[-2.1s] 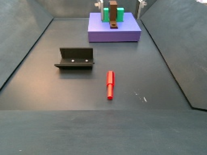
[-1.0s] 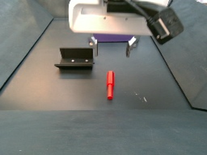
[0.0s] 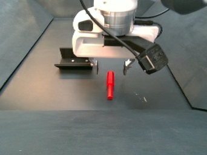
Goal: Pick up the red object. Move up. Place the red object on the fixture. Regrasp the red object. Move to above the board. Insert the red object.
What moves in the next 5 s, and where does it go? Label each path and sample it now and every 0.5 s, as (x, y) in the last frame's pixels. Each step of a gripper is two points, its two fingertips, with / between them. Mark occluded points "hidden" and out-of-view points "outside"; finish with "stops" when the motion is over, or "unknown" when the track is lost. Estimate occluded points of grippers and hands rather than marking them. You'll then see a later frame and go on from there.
red peg: (110, 84) (110, 84) (111, 85) (111, 85) (112, 83) (113, 79) (114, 72) (107, 62) (93, 45) (85, 35) (80, 36)
gripper: (97, 71)/(122, 73) (98, 76)/(122, 77) (105, 76)/(116, 77) (103, 76)/(114, 76) (106, 74)/(117, 75) (106, 76)/(117, 76) (106, 64)/(118, 65) (99, 53)/(111, 53) (86, 35)/(99, 36) (79, 24)/(91, 25) (74, 26)/(85, 27)

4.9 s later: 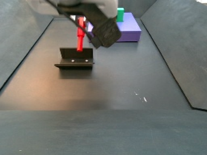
red peg: (81, 34) (74, 46) (74, 49) stops
gripper: (75, 24)/(86, 25) (69, 34)/(79, 34) (68, 39)/(78, 40) (64, 42)/(83, 42) (58, 29)/(83, 30) (59, 30)/(83, 30) (56, 31)/(81, 30) (55, 33)/(80, 34) (60, 32)/(85, 35) (63, 40)/(87, 42) (59, 43)/(83, 45)

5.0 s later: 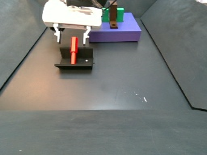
red peg: (74, 50) (74, 50) (74, 50) (74, 49) (76, 48) (72, 38) (63, 1) hidden hidden hidden hidden
gripper: (59, 43)/(83, 45) (61, 45)/(84, 46) (68, 45)/(78, 46) (68, 44)/(79, 45) (71, 44)/(81, 45) (66, 35)/(77, 36) outside outside outside outside outside

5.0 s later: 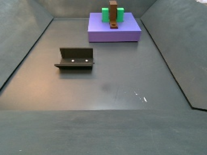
red peg: hidden hidden hidden hidden (106, 2) (109, 6) (111, 9) (114, 11) (114, 12) (115, 11) (114, 11)
gripper: outside outside outside outside outside outside/(113, 1) (107, 2)/(114, 5) (112, 4)/(118, 7) (110, 6)/(116, 9) (113, 5)/(119, 8) (111, 5)/(117, 7)

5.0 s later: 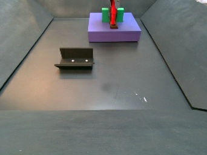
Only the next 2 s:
red peg: (114, 11) (114, 12) (115, 16) (114, 23) (114, 25)
gripper: (111, 5)/(117, 7) (111, 5)/(118, 8) (112, 9)/(118, 11) (111, 17)/(117, 20) (110, 18)/(117, 20)

